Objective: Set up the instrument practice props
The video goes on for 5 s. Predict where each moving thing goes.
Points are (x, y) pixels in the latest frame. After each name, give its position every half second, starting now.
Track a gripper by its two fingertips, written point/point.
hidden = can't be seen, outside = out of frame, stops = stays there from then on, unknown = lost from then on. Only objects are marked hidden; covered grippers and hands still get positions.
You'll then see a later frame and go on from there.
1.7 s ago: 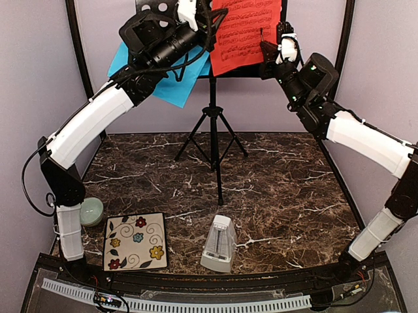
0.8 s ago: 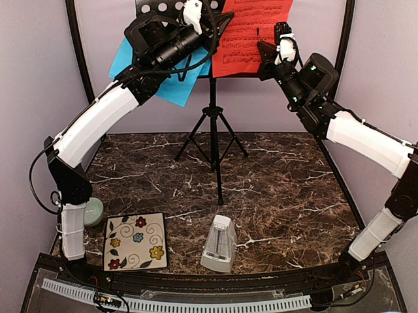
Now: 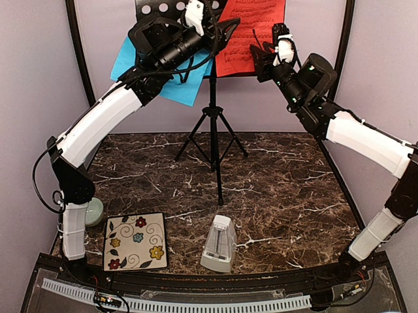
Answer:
blue sheet music: (163, 67) (164, 67) (164, 67) (164, 67) (164, 67) (168, 56) (170, 48) (171, 40) (170, 46) (170, 44) (170, 41)
robot's left gripper: (225, 12)/(239, 21) outside/(233, 8) (146, 20)/(176, 31) (118, 83)/(142, 91) (148, 103)/(169, 112) (146, 52)/(167, 60) (172, 12)/(195, 19) (178, 21)/(200, 29) (174, 27)/(195, 36) (168, 28)/(190, 36) (168, 25)/(190, 34)
robot's right gripper: (250, 47)/(263, 44) (246, 52)/(266, 47) (251, 46)/(274, 42) (246, 55)/(267, 51) (247, 57)/(268, 53) (247, 60)/(267, 55) (245, 53)/(265, 50) (230, 29)/(252, 29) (209, 26)/(238, 27) (201, 25)/(233, 27) (214, 24)/(230, 26)

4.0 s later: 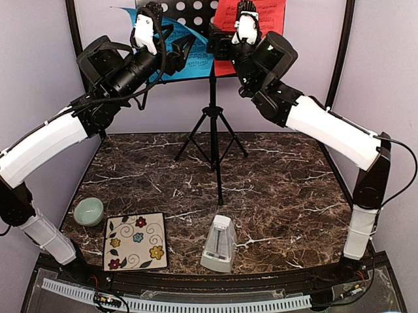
red sheet music: (248, 31) (251, 31) (253, 31) (255, 31) (252, 31) (249, 31) (248, 30) (249, 31) (249, 32) (249, 37) (250, 42)
blue sheet music: (170, 46) (170, 44) (170, 41) (170, 39) (171, 37) (172, 35) (172, 35) (172, 35) (172, 36) (170, 47) (167, 59)
robot's left gripper: (174, 27)/(195, 36) (168, 28)/(190, 36) (168, 25)/(190, 34) (172, 17)/(193, 25) (181, 9)/(203, 18) (179, 8)/(202, 18) outside/(204, 10) (175, 1)/(204, 12) (164, 23)/(193, 36) (160, 78)/(183, 94) (160, 147)/(178, 165)
robot's right gripper: (209, 26)/(238, 27) (201, 25)/(233, 27) (214, 24)/(230, 26) (226, 25)/(229, 25) (229, 21)/(230, 21) (218, 24)/(218, 24) (209, 20)/(223, 21) (197, 32)/(218, 32) (207, 33)/(231, 32) (208, 65)/(237, 60) (212, 130)/(233, 119)

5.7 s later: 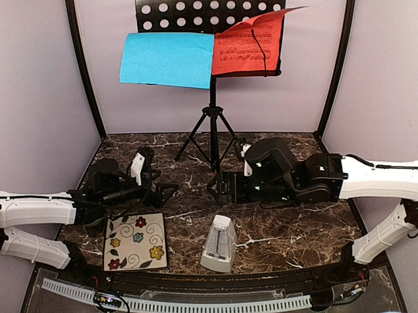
white metronome: (219, 245) (219, 245) (221, 246) (231, 245) (238, 241) (240, 240) (242, 240) (243, 236) (237, 214) (230, 208) (226, 212)
clear metronome cover: (218, 243) (218, 243) (219, 243) (229, 241) (238, 238) (240, 238) (244, 238) (247, 233) (244, 212) (238, 206) (234, 209)
robot's left gripper: (161, 173)/(177, 186) (155, 171)/(171, 183) (153, 169)/(168, 180) (154, 170)/(170, 181) (156, 172)/(171, 183) (157, 172)/(173, 183) (158, 172)/(174, 184) (163, 175)/(178, 189) (191, 207)/(196, 229) (203, 214)/(208, 240) (204, 208)/(212, 232)
robot's right gripper: (208, 187)/(238, 185) (202, 211)/(238, 209) (210, 218)/(242, 217) (217, 212)/(248, 210) (226, 213)/(256, 210) (226, 217)/(257, 216) (235, 219)/(259, 220) (238, 211)/(256, 209) (237, 179)/(251, 173) (229, 188)/(240, 179) (224, 191)/(235, 182)

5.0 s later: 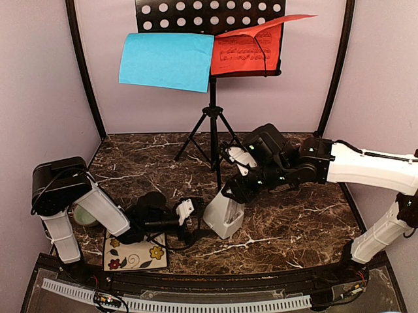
white metronome: (225, 212) (224, 213) (225, 212) (224, 211) (221, 207) (221, 212) (221, 215) (221, 215) (214, 213) stops
clear metronome cover: (233, 209) (232, 210) (233, 209) (230, 208) (225, 205) (225, 208) (225, 210) (225, 210) (213, 208) (209, 208) (209, 208)
robot's left gripper: (204, 209)/(212, 232) (205, 212)/(212, 231) (206, 213)/(212, 229) (200, 208)/(210, 230) (190, 199)/(204, 220) (188, 198)/(203, 219) (191, 205)/(201, 219) (197, 212)/(206, 220) (190, 201)/(200, 208) (181, 195)/(195, 211) (195, 197)/(210, 218)
robot's right gripper: (223, 191)/(235, 182) (223, 191)/(234, 182) (223, 190)/(234, 181) (224, 185)/(236, 177) (213, 169)/(229, 166) (198, 179)/(220, 175) (248, 173)/(262, 174) (243, 217)/(247, 217) (223, 235)/(227, 234) (236, 223)/(243, 221) (229, 223)/(235, 223)

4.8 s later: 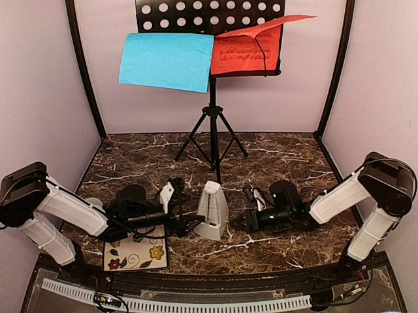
white metronome: (212, 213) (212, 213) (212, 212) (211, 211) (211, 211) (211, 206) (211, 201) (212, 197) (211, 194) (220, 201) (235, 207)
clear metronome cover: (209, 208) (209, 208) (209, 208) (208, 206) (208, 206) (207, 204) (205, 202) (204, 201) hidden hidden (230, 203)
robot's left gripper: (191, 197)/(204, 218) (203, 197)/(223, 215) (204, 191)/(227, 201) (206, 191)/(225, 199) (206, 191)/(225, 199) (206, 191)/(225, 200) (207, 187)/(225, 197) (206, 178)/(223, 193) (204, 178)/(221, 197) (216, 181)/(234, 196) (234, 186)/(251, 198)
robot's right gripper: (231, 224)/(237, 223) (228, 222)/(234, 222) (229, 222)/(235, 222) (226, 222)/(233, 221) (226, 220)/(229, 219) (227, 218)/(227, 218) (228, 214)/(229, 214) (233, 203)/(233, 203) (234, 202)/(234, 202) (239, 195)/(245, 196) (251, 183)/(264, 184)

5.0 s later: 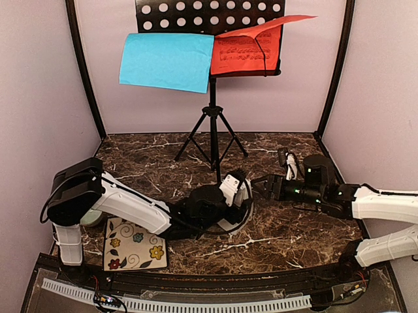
clear metronome cover: (230, 203) (230, 198) (230, 198) (230, 197) (230, 197) (229, 197) (227, 198) (225, 199) (223, 199) (207, 189) (169, 172)
robot's left gripper: (234, 186)/(251, 198) (234, 180)/(256, 195) (226, 179)/(242, 192) (230, 174)/(242, 185) (231, 173)/(242, 183) (232, 173)/(242, 181) (229, 175)/(238, 184) (227, 177)/(235, 187) (224, 178)/(232, 188) (220, 182)/(227, 194) (158, 139)/(169, 141)
robot's right gripper: (251, 183)/(264, 184) (254, 176)/(268, 177) (244, 173)/(258, 174) (239, 174)/(250, 175) (240, 174)/(250, 175) (240, 174)/(250, 175) (236, 176)/(244, 176) (235, 179)/(240, 178) (234, 181)/(240, 179) (240, 170)/(247, 169) (241, 173)/(250, 172)

